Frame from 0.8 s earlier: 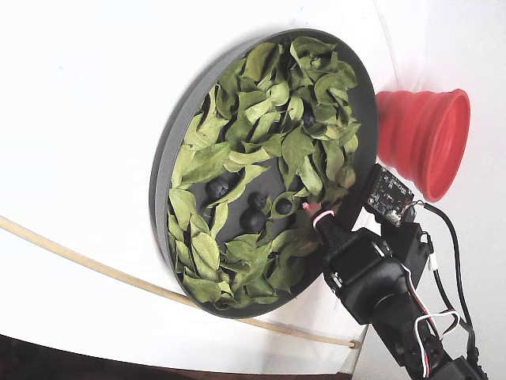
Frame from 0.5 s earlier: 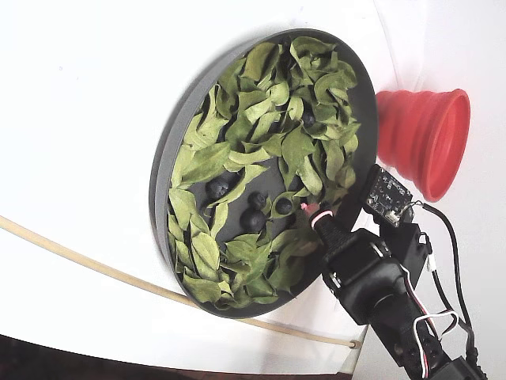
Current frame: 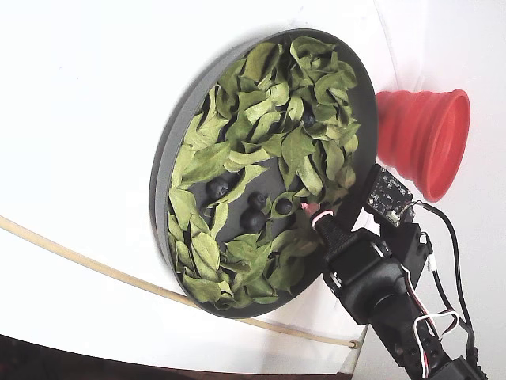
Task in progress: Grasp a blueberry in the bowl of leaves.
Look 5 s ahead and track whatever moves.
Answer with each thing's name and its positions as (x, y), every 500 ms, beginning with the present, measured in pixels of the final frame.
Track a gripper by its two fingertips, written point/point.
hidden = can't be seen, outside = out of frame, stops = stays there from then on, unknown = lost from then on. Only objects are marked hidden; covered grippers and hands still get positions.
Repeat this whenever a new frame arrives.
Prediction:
gripper: (324, 221)/(321, 215) (321, 222)/(317, 215) (315, 214)/(311, 207) (302, 216)/(296, 205) (302, 215)/(296, 205) (300, 211)/(295, 200) (294, 211)/(289, 200) (290, 209)/(287, 201) (282, 214)/(280, 211) (284, 216)/(283, 214) (288, 216)/(287, 214)

